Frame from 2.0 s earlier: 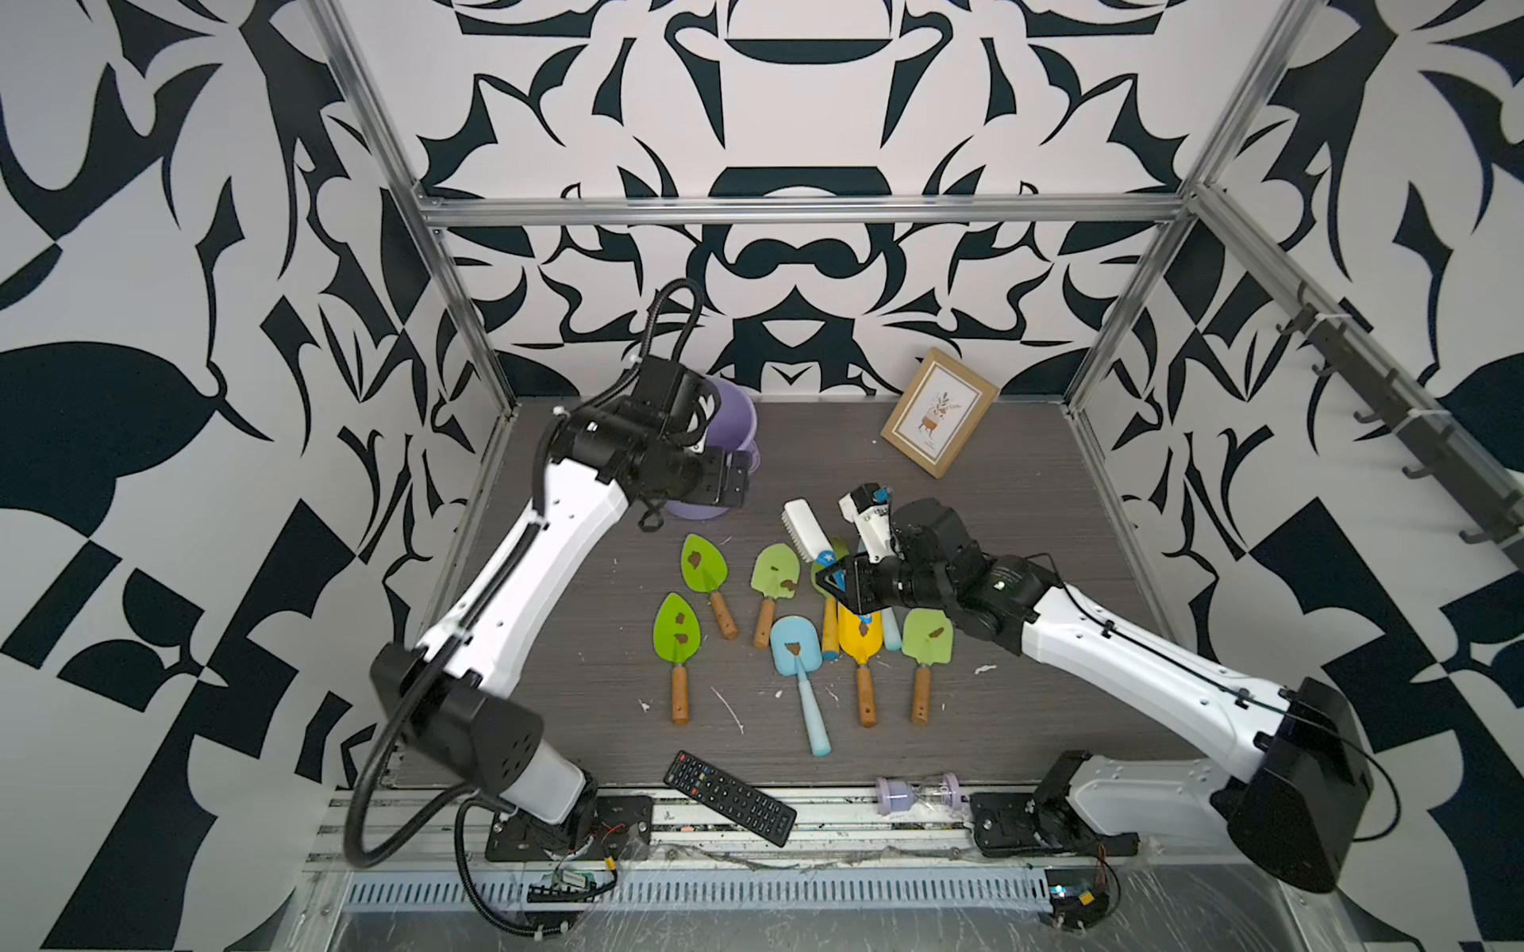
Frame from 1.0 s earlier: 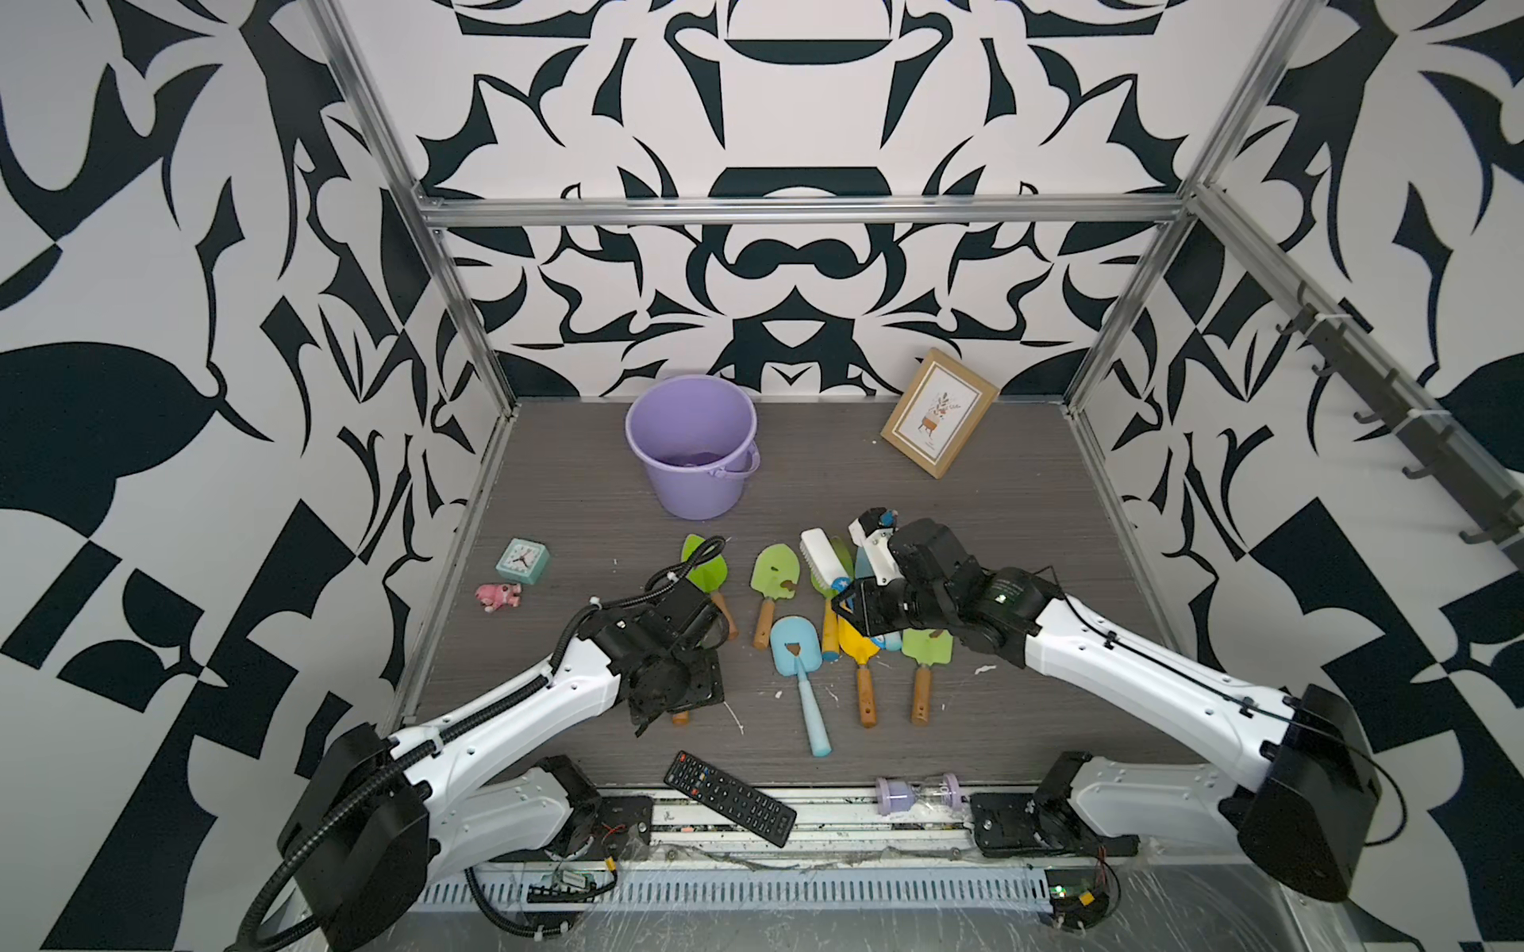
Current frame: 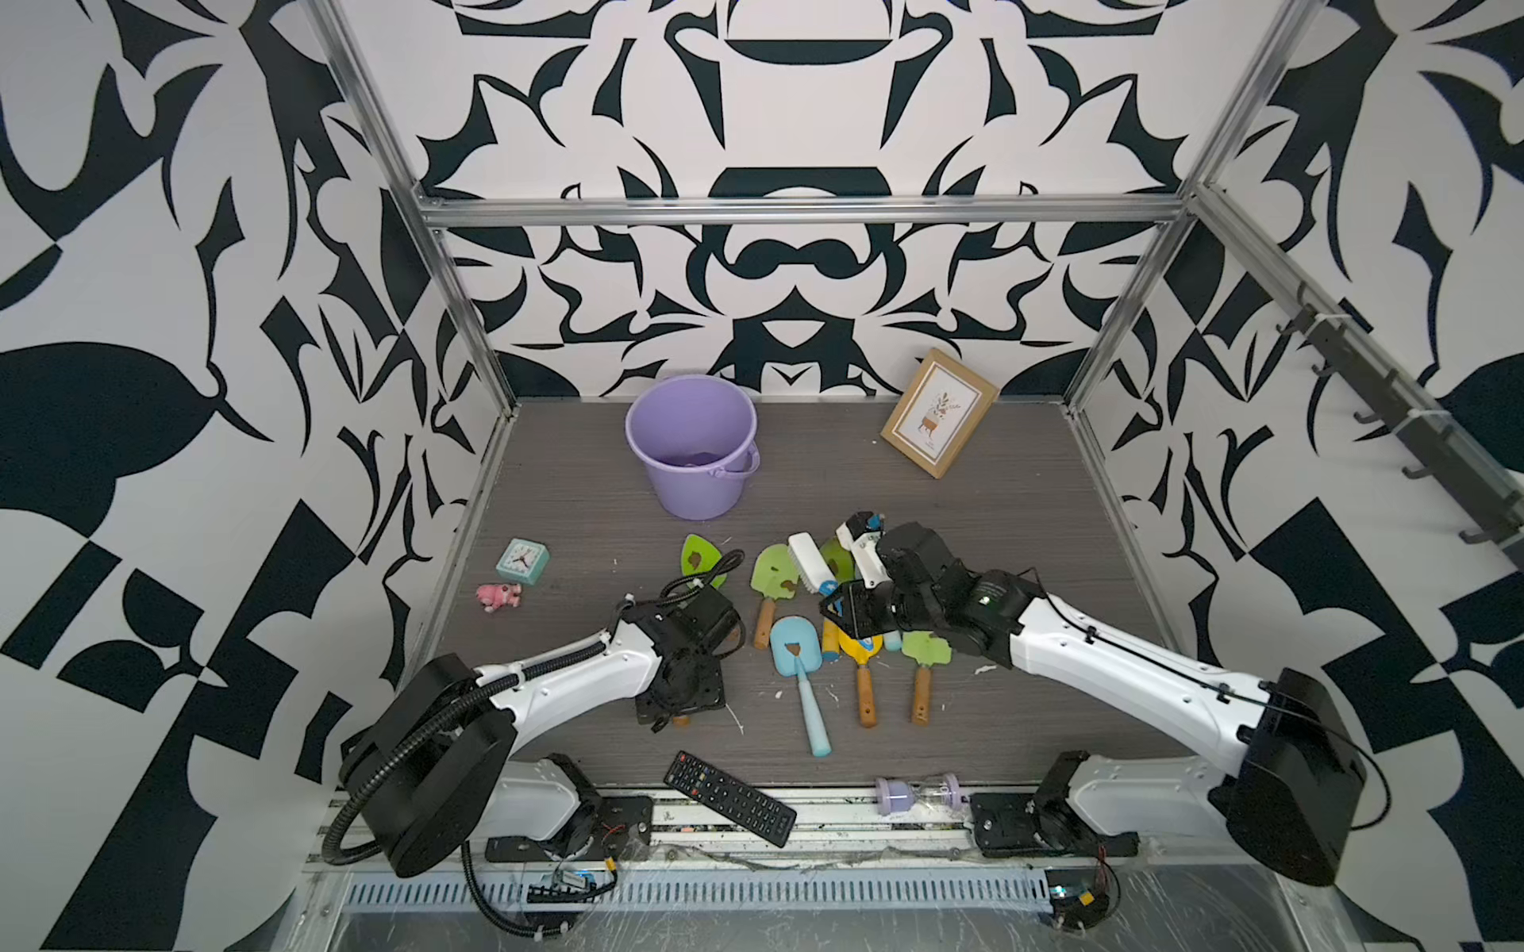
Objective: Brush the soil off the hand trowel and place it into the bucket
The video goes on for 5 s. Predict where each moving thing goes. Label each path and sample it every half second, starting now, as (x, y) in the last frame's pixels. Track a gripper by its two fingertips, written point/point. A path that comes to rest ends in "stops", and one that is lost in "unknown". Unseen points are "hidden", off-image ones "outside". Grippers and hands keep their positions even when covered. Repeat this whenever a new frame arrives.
green pointed trowel with wooden handle: (676, 650) (678, 650) (682, 650) (684, 648) (694, 622) (688, 628) (680, 644) stops
white and blue brush: (824, 585) (824, 585) (824, 585) (821, 589) (784, 611) (749, 635) (726, 641) (721, 620) (709, 633) stops
left gripper: (664, 707)/(705, 700) (671, 698)/(699, 694) (677, 691)/(696, 691) (679, 688)/(695, 688) (681, 661)/(697, 663) (666, 666)/(683, 669) (651, 679)/(667, 684) (641, 684)/(657, 689) stops
right gripper: (826, 609)/(841, 600) (826, 609)/(841, 600) (826, 609)/(841, 600) (824, 613)/(838, 603) (788, 633)/(802, 623) (753, 655)/(767, 645) (729, 663)/(743, 651) (726, 641)/(740, 629) (714, 654)/(728, 643) stops

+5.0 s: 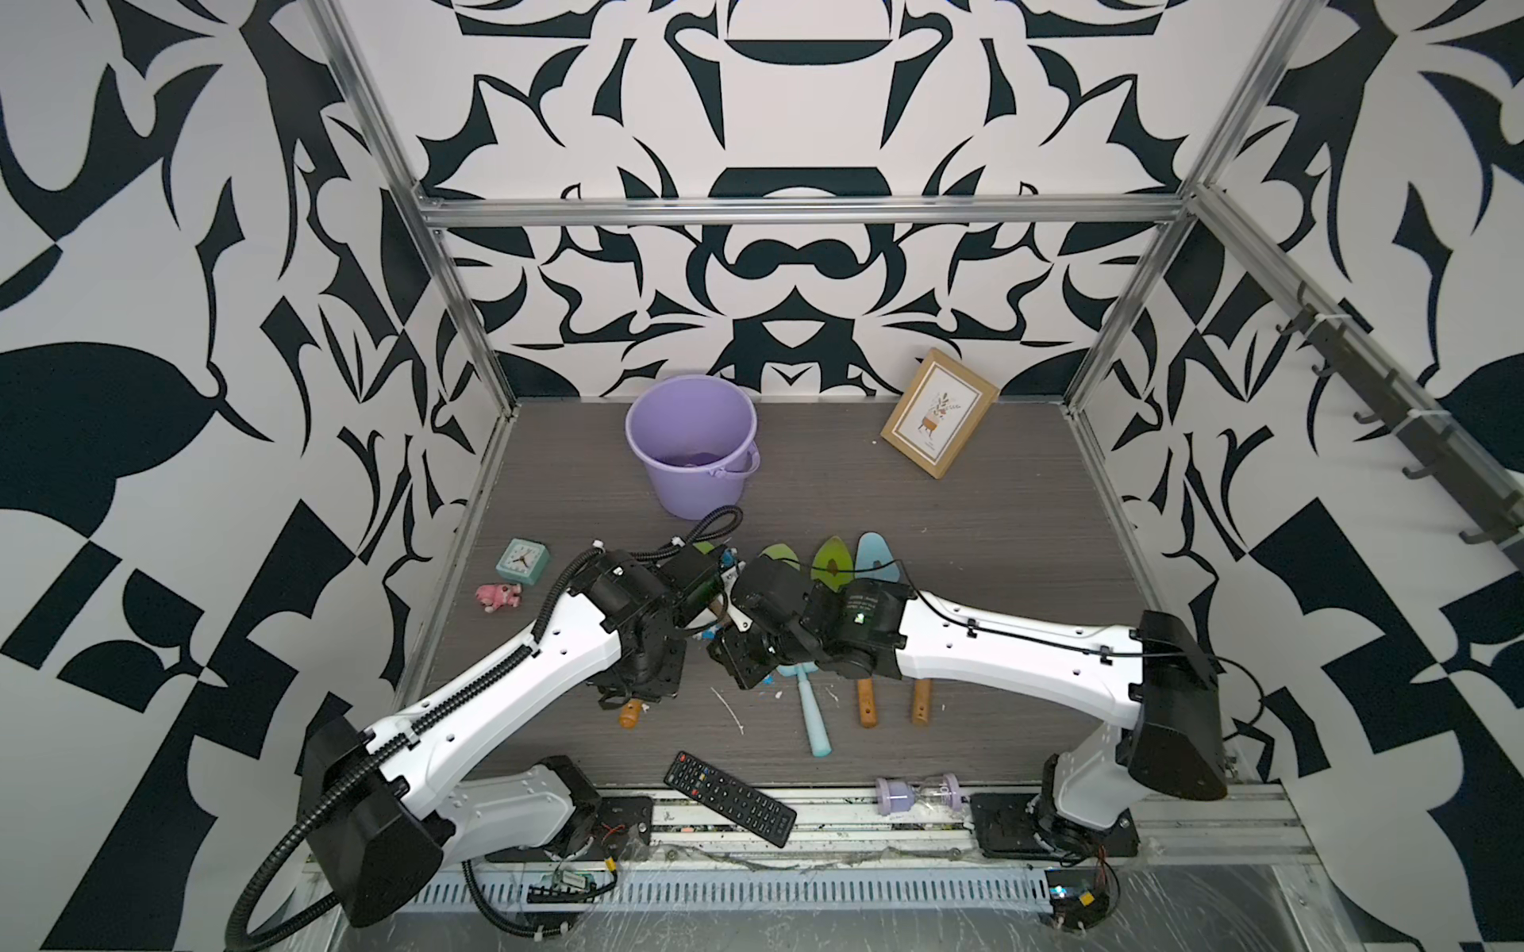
white and blue brush: (707, 631) (700, 650) (702, 647) (692, 658) (695, 656) (717, 647) (744, 666) (737, 664) (733, 650) (729, 636) (724, 631)
right gripper: (712, 652)/(726, 640) (698, 669)/(712, 657) (705, 666)/(719, 654) (694, 677)/(708, 665) (697, 675)/(711, 663) (719, 666)/(733, 654) (746, 684)/(760, 674) (738, 683)/(752, 671) (734, 668)/(748, 656) (731, 654)/(745, 642) (725, 648)/(740, 636)

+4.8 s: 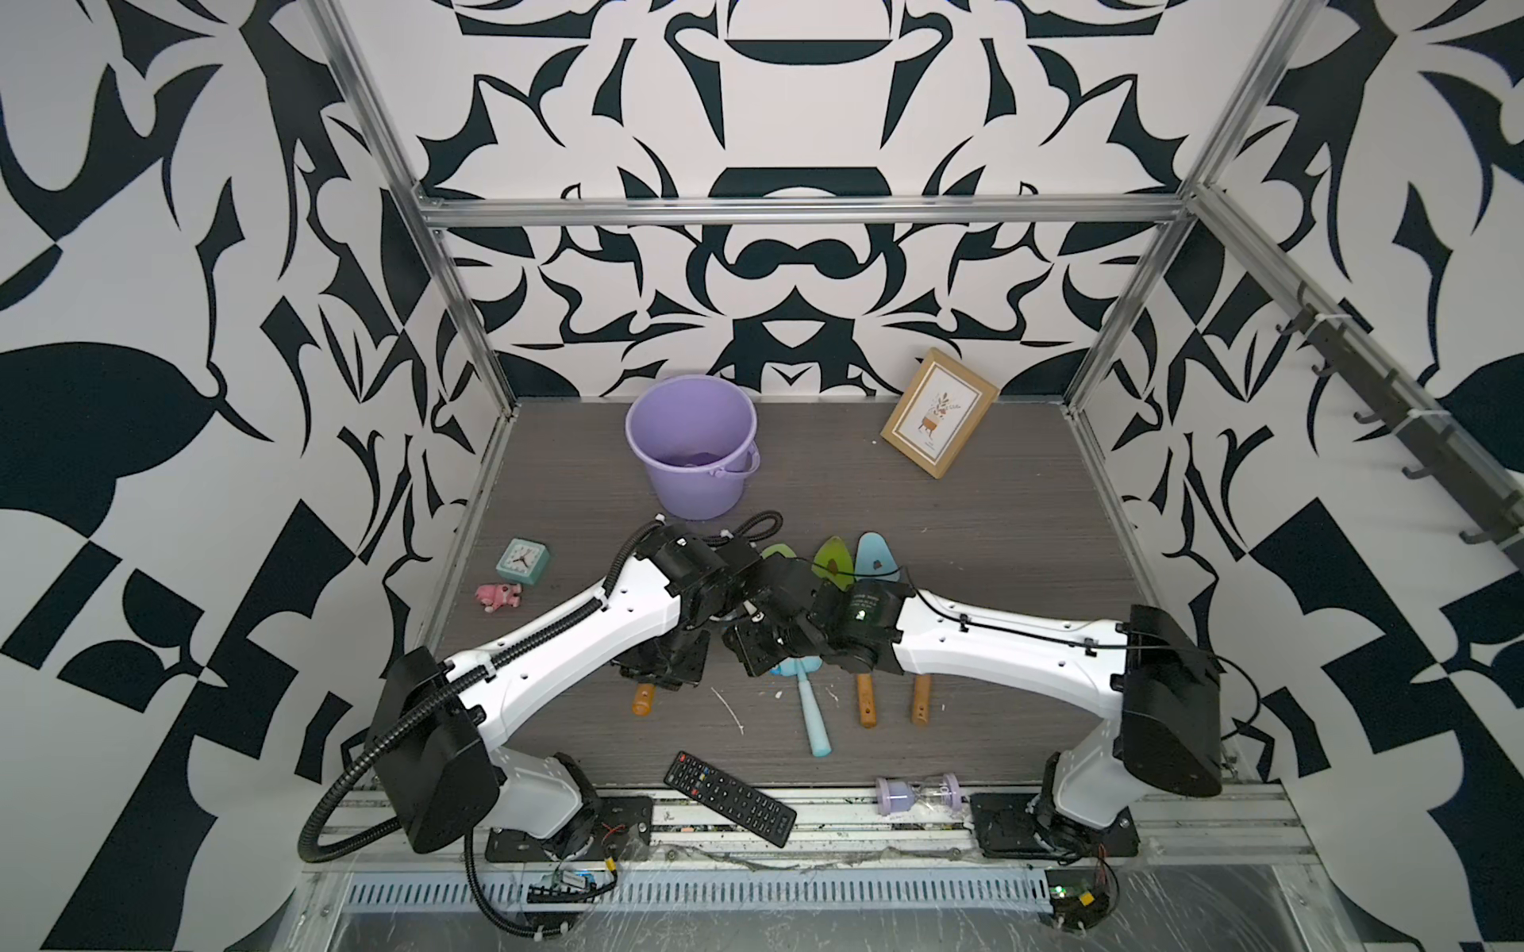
green pointed trowel with wooden handle: (676, 633) (672, 639) (678, 640) (677, 640) (674, 640) (672, 638) (670, 635) (669, 632) (690, 623) (713, 597) (703, 582)
white and blue brush: (726, 628) (720, 635) (717, 660) (711, 654) (720, 629) (713, 656) (727, 664) (732, 657) (764, 620) (780, 574) (761, 564)
left gripper: (648, 671)/(664, 676) (641, 677)/(658, 682) (649, 678)/(665, 683) (648, 678)/(665, 683) (643, 678)/(660, 683) (643, 677)/(660, 681) (639, 673)/(655, 678) (637, 670)/(654, 674) (668, 664)/(682, 664) (711, 648)/(715, 629) (704, 626)/(708, 610)
right gripper: (729, 645)/(743, 633) (720, 651)/(735, 639) (717, 677)/(731, 665) (711, 672)/(725, 661) (722, 648)/(736, 636) (713, 677)/(727, 665) (727, 684)/(741, 672) (734, 676)/(748, 664) (767, 640)/(781, 628) (783, 600)/(797, 588) (768, 592)/(781, 579)

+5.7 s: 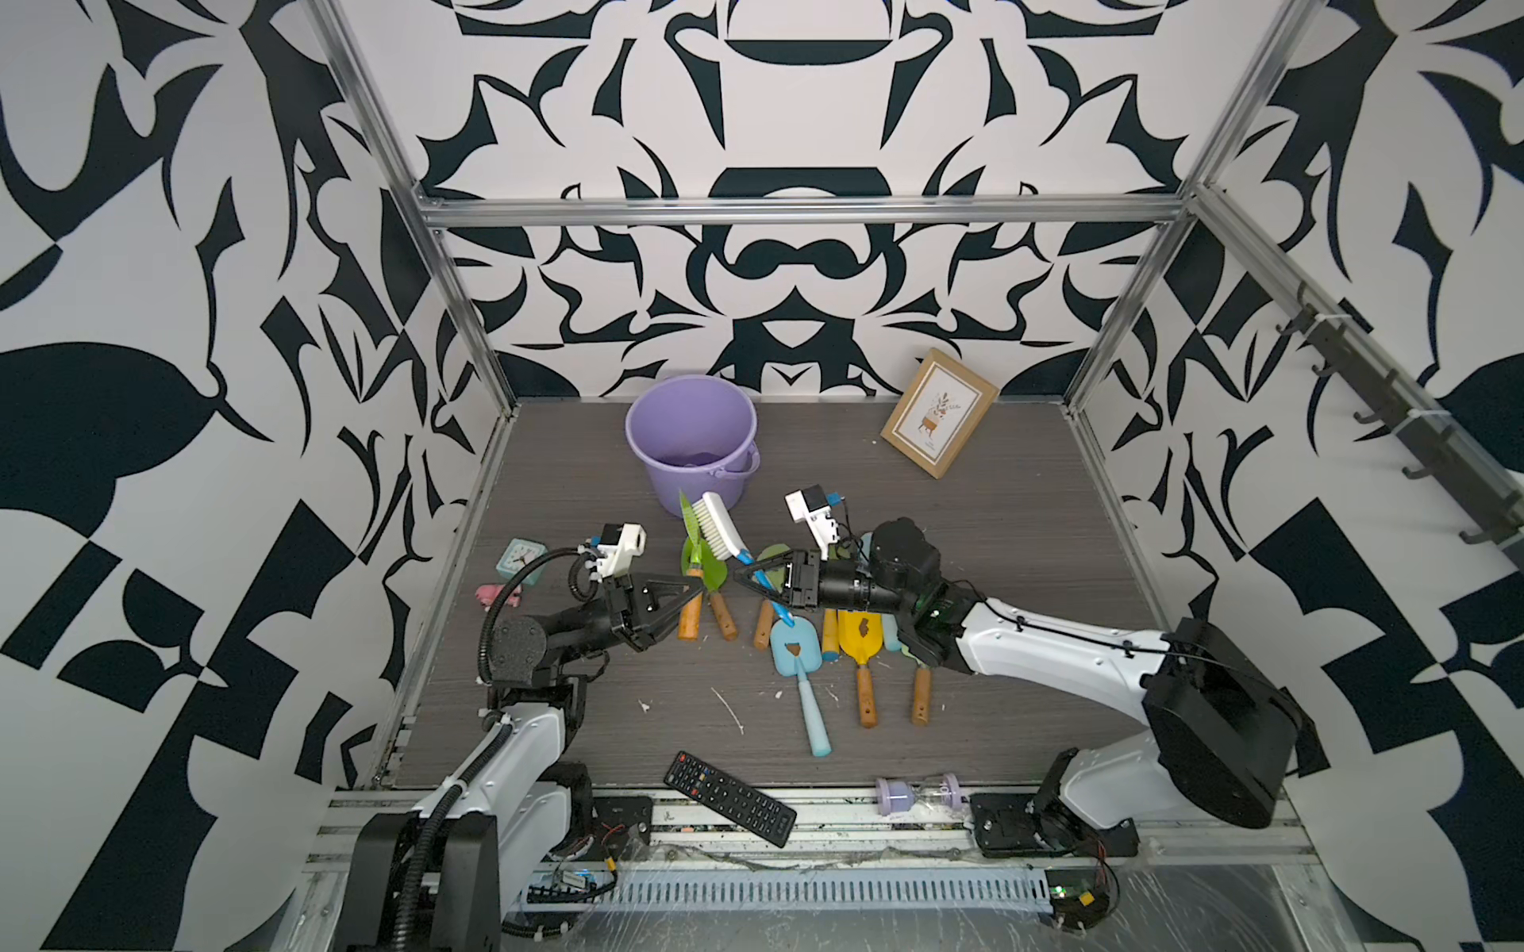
green pointed trowel with wooden handle: (691, 562) (681, 566) (676, 567) (663, 569) (650, 571) (610, 528) (626, 447) (671, 390) hidden hidden (691, 462)
white and blue brush: (736, 550) (731, 552) (724, 560) (724, 574) (724, 588) (750, 597) (793, 555) (798, 550) (805, 553) (812, 556) (819, 569)
left gripper: (695, 595)/(698, 583) (686, 597)/(688, 585) (681, 597)/(683, 585) (669, 597)/(670, 585) (657, 597)/(657, 585) (629, 569)/(626, 555) (636, 490)/(631, 476) (674, 424)/(674, 409) (685, 444)/(681, 414) (696, 465)/(688, 419) (721, 574)/(712, 528)
right gripper: (748, 581)/(760, 566) (743, 583)/(755, 569) (737, 595)/(749, 581) (729, 607)/(741, 594) (721, 619)/(734, 607) (745, 624)/(760, 612) (793, 585)/(807, 574) (798, 583)/(812, 571) (805, 586)/(819, 574) (812, 589)/(826, 577) (822, 597)/(836, 585)

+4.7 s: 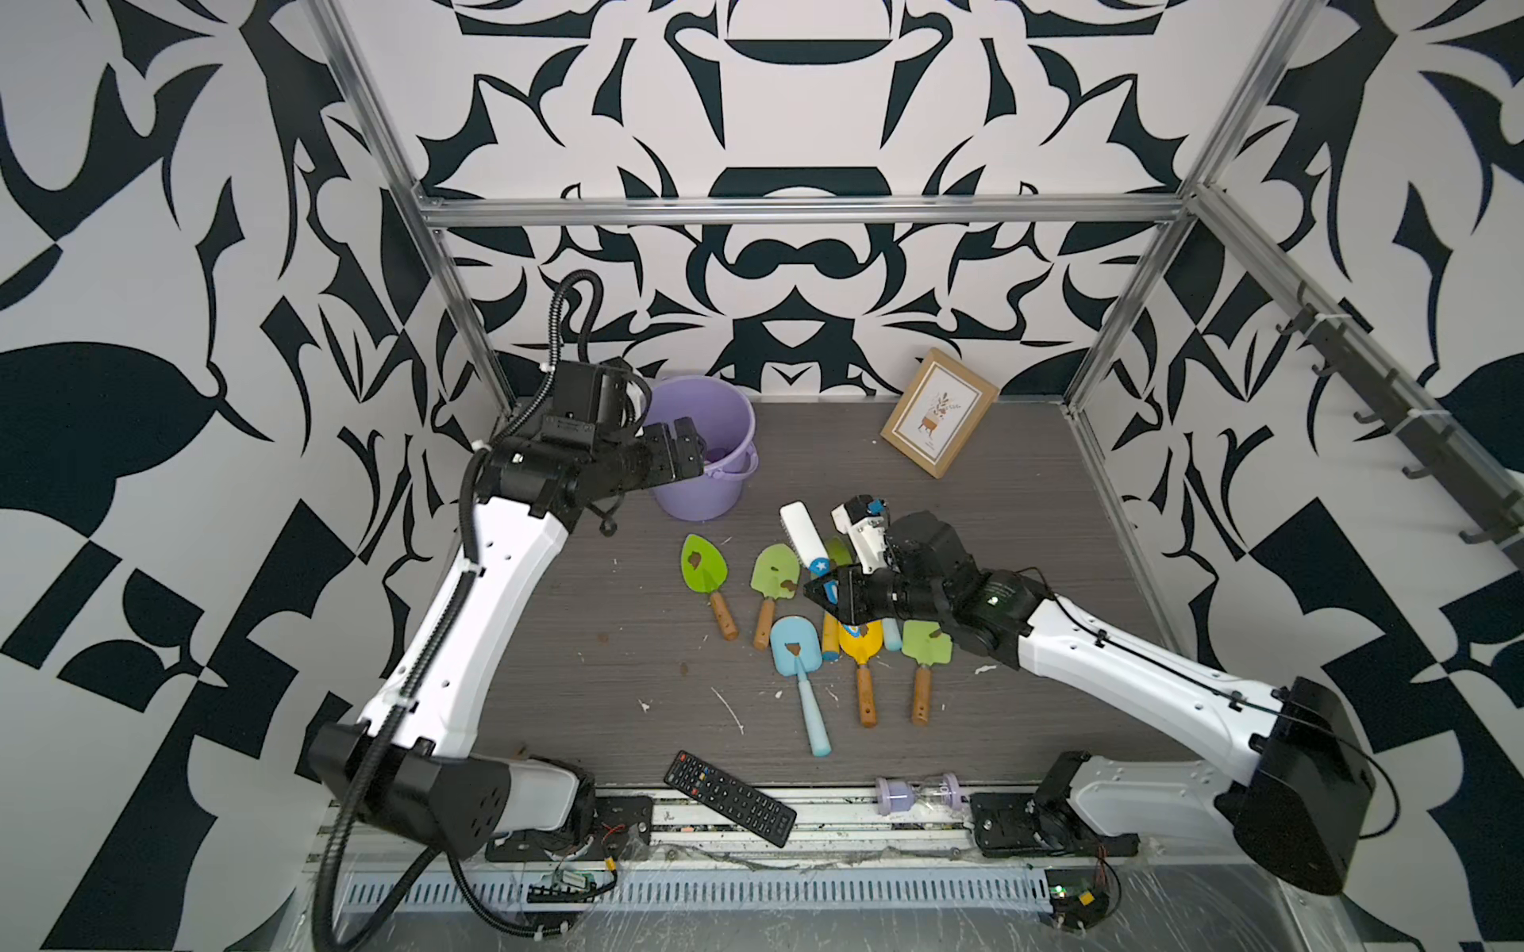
left gripper: (700, 474)/(691, 421) (734, 621)/(726, 576) (760, 648)/(795, 641) (735, 632)/(778, 623) (710, 632)/(752, 619) (700, 636)/(741, 623) (690, 640)/(729, 626) (684, 642)/(723, 628) (694, 636)/(724, 626) stops

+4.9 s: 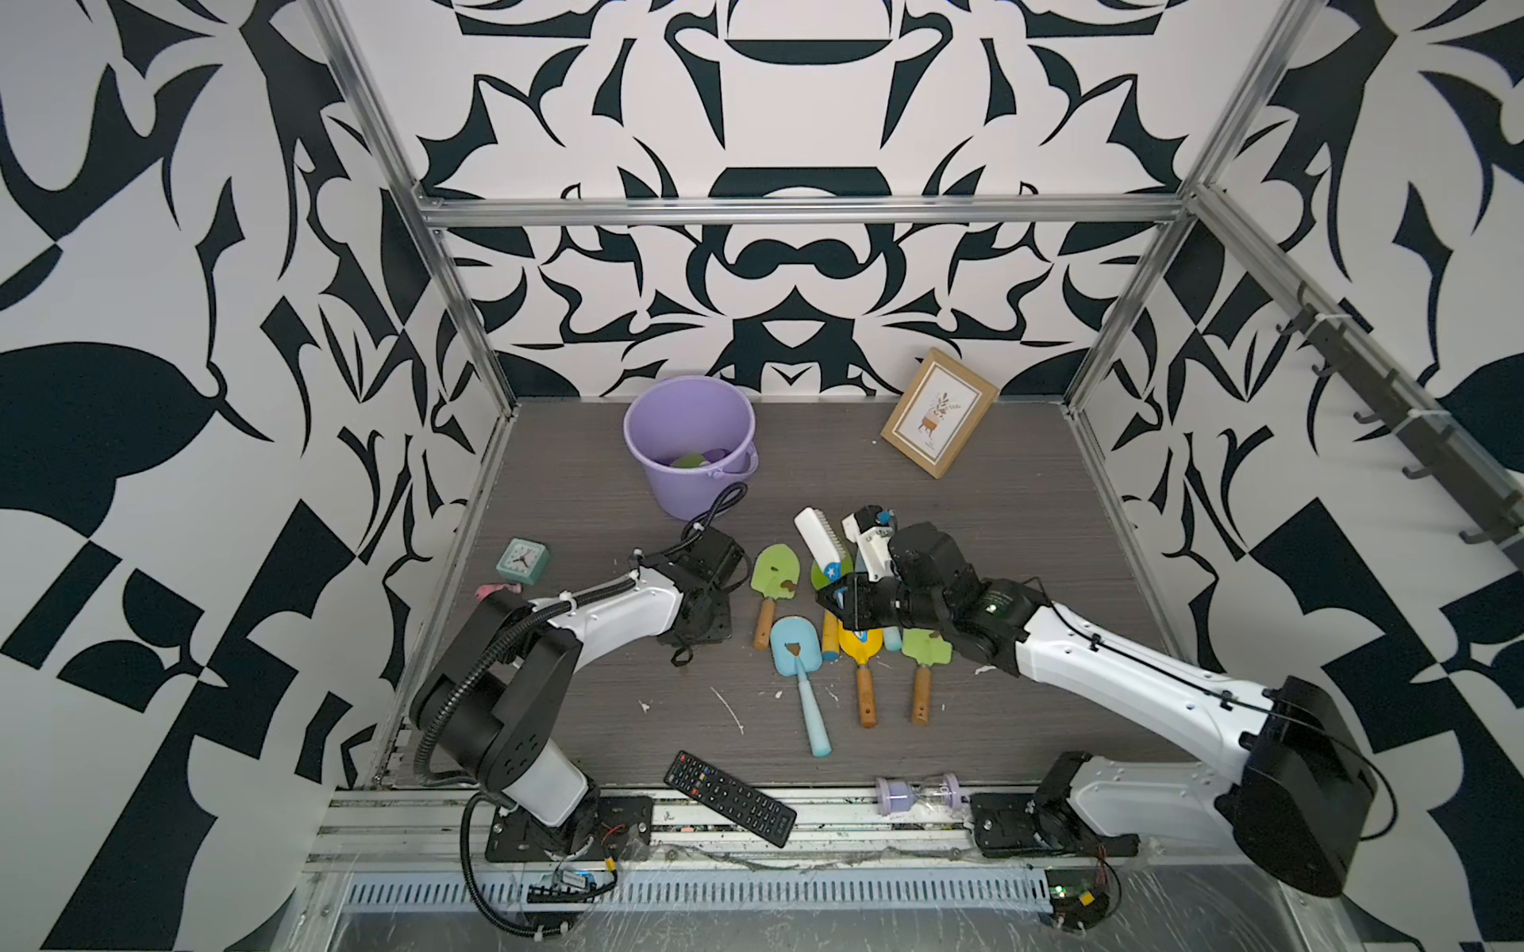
green leaf-shaped trowel with wooden handle: hidden hidden (686, 600) (678, 619) (669, 643) stops
white and blue brush: (829, 562) (826, 569) (779, 585) (748, 601) (721, 616) (716, 596) (716, 605) (731, 629) (719, 633) (698, 635) (707, 609)
left gripper: (707, 631)/(724, 624) (698, 633)/(714, 628) (672, 649)/(689, 650) (655, 666)/(672, 670) (641, 683)/(657, 690) (635, 684)/(651, 691) stops
right gripper: (826, 595)/(841, 583) (824, 602)/(838, 590) (784, 618)/(799, 606) (750, 630)/(764, 619) (717, 640)/(731, 631) (718, 627)/(733, 617) (718, 635)/(732, 624) (728, 646)/(742, 633) (712, 650)/(726, 635) (699, 655)/(713, 641) (705, 626)/(719, 612)

